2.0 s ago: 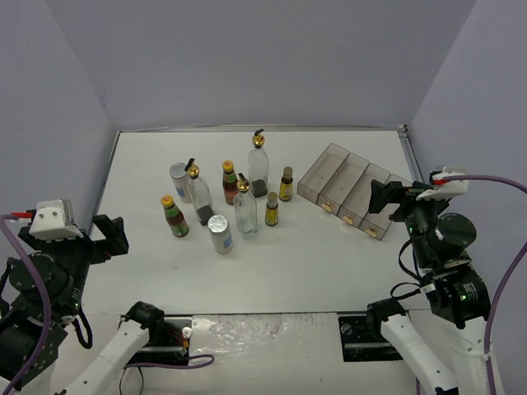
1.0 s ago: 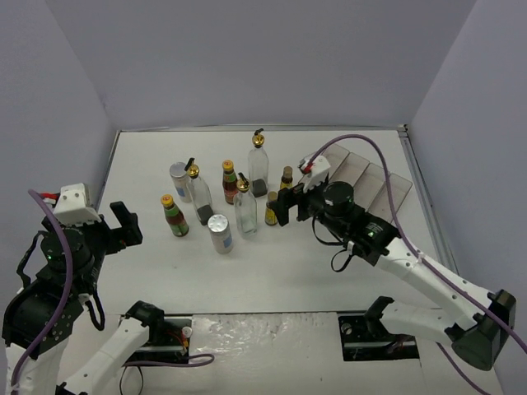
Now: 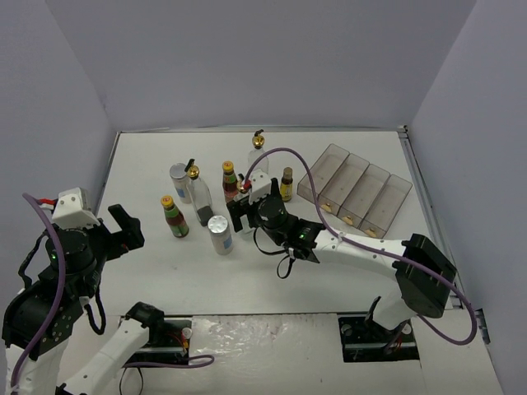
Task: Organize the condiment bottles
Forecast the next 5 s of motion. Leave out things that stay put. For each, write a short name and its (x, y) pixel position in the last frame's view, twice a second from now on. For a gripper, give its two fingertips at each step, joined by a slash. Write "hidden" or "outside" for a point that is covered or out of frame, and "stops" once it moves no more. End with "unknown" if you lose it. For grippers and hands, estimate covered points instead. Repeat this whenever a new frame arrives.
empty glass bottle with gold pourer: (245, 209) (245, 209) (243, 208) (250, 209) (276, 154) (320, 137) (329, 137) hidden hidden hidden hidden
robot's left gripper: (102, 230)/(138, 219) (102, 230)/(138, 219) (103, 230)/(140, 220) (103, 230)/(140, 220) (107, 227)/(143, 217) (109, 225)/(145, 215) (114, 227)/(149, 218) (115, 228)/(150, 219) (115, 229)/(150, 220) (113, 233)/(148, 224) (113, 234)/(148, 225)
robot's right gripper: (230, 210)/(256, 195) (228, 209)/(249, 197) (234, 205)/(247, 197) (239, 207)/(252, 198) (266, 149)/(282, 141) (315, 127)/(331, 125) (327, 123)/(342, 124) (333, 125)/(348, 128) (335, 128)/(349, 133) (339, 127)/(351, 133) (336, 122)/(354, 132)

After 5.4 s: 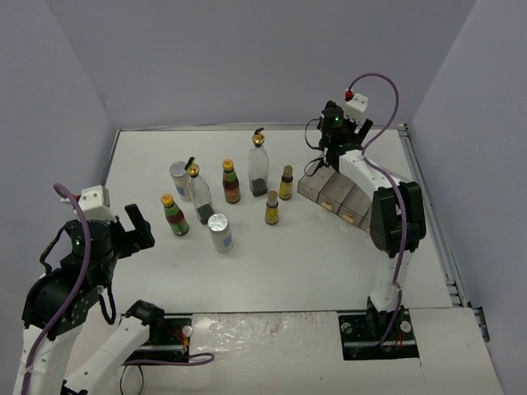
glass pourer bottle with dark liquid: (258, 167) (258, 167) (258, 167) (258, 167) (258, 167) (258, 167) (257, 163) (279, 138) hidden hidden hidden
robot's right gripper: (332, 121)/(356, 133) (322, 128)/(352, 128) (257, 164)/(282, 152) (243, 167)/(269, 158) (240, 161)/(264, 154) (248, 158)/(262, 154) (247, 156)/(260, 151) (262, 123)/(277, 120) (324, 114)/(340, 118) (327, 130)/(341, 135) (327, 138)/(340, 143)

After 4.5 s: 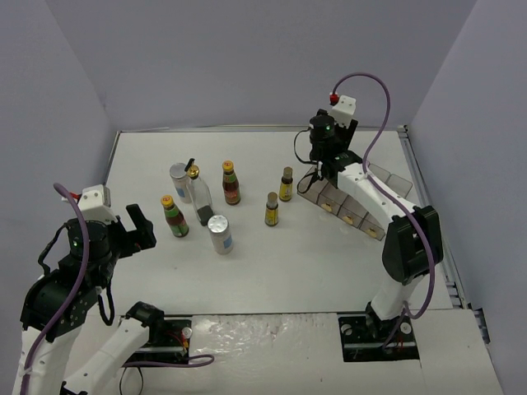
glass pourer bottle with dark liquid: (199, 195) (199, 195) (199, 195) (199, 195) (199, 195) (199, 195) (199, 195) (199, 195) (199, 195) (203, 189) (222, 159)
robot's right gripper: (327, 128)/(341, 133) (327, 138)/(340, 143) (331, 135)/(343, 141) (327, 134)/(345, 143) (317, 130)/(344, 141) (269, 146)/(297, 139) (202, 196)/(226, 180) (183, 195)/(209, 181) (179, 196)/(204, 183) (187, 193)/(202, 187) (190, 191)/(204, 183)

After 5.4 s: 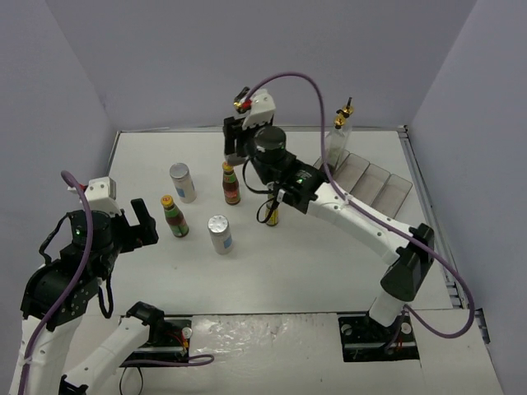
glass pourer bottle with dark liquid: (237, 135) (301, 144) (320, 155) (319, 159) stops
red sauce bottle with yellow cap: (231, 184) (231, 184) (231, 184) (231, 184) (231, 184) (231, 184) (231, 184) (231, 184) (231, 184) (248, 167) (311, 154)
robot's right gripper: (227, 126)/(245, 121) (315, 128)/(332, 131) (317, 141)/(332, 145) (316, 147)/(330, 152) (317, 149)/(331, 155) (307, 146)/(332, 156) (275, 148)/(304, 143) (224, 178)/(245, 163) (222, 176)/(229, 171) (228, 169)/(235, 163) (319, 128)/(330, 126)

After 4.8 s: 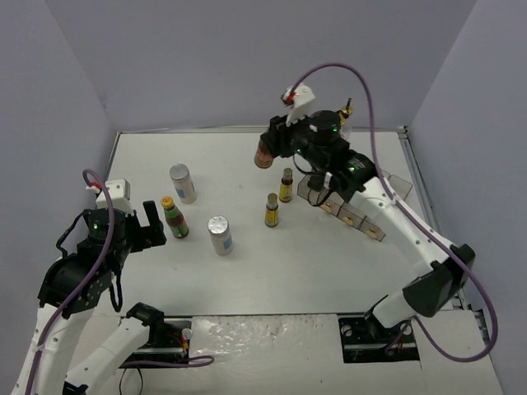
red sauce bottle with yellow cap: (269, 145) (347, 161) (356, 157) stops
red sauce bottle with yellow cap: (175, 217) (175, 217) (175, 217) (175, 217) (175, 217) (175, 217) (175, 217) (175, 218) (175, 220) (175, 215) (176, 201)
robot's left gripper: (127, 228)/(162, 222) (127, 228)/(162, 223) (125, 229)/(160, 224) (123, 230)/(159, 224) (129, 228)/(164, 222) (138, 224)/(171, 218) (152, 211)/(183, 204) (160, 211)/(185, 204) (168, 209)/(178, 207) (168, 204)/(179, 202) (167, 191)/(178, 191)
robot's right gripper: (264, 134)/(274, 129) (344, 147)/(355, 146) (354, 144)/(364, 145) (352, 150)/(361, 152) (354, 148)/(363, 149) (348, 147)/(373, 151) (363, 133)/(393, 140) (360, 156)/(391, 161) (355, 162)/(385, 165) (352, 165)/(382, 167) (348, 168)/(378, 168)

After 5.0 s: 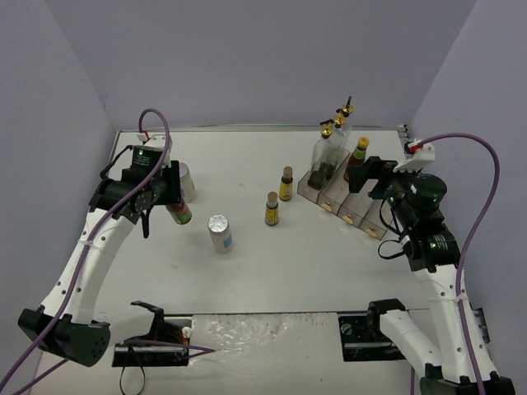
red sauce bottle with yellow cap: (175, 202) (200, 190) (241, 200) (257, 228) (261, 235) (262, 234) (262, 234) (262, 234) (265, 233) (289, 220) (344, 182)
robot's left gripper: (167, 193)/(179, 193) (203, 171)/(214, 174) (242, 189)/(252, 193) (259, 219)/(268, 223) (261, 224)/(272, 229) (253, 210)/(276, 218) (159, 188)/(195, 187) (125, 231)/(161, 226) (135, 238)/(169, 234) (137, 235)/(171, 231) (138, 234)/(171, 230)
robot's right gripper: (348, 168)/(378, 168) (346, 173)/(375, 172) (345, 177)/(375, 175) (341, 180)/(371, 176) (338, 187)/(367, 181) (326, 193)/(353, 184) (272, 220)/(294, 202) (245, 235)/(266, 218) (254, 227)/(260, 223) (287, 203)/(297, 199) (349, 164)/(359, 165)

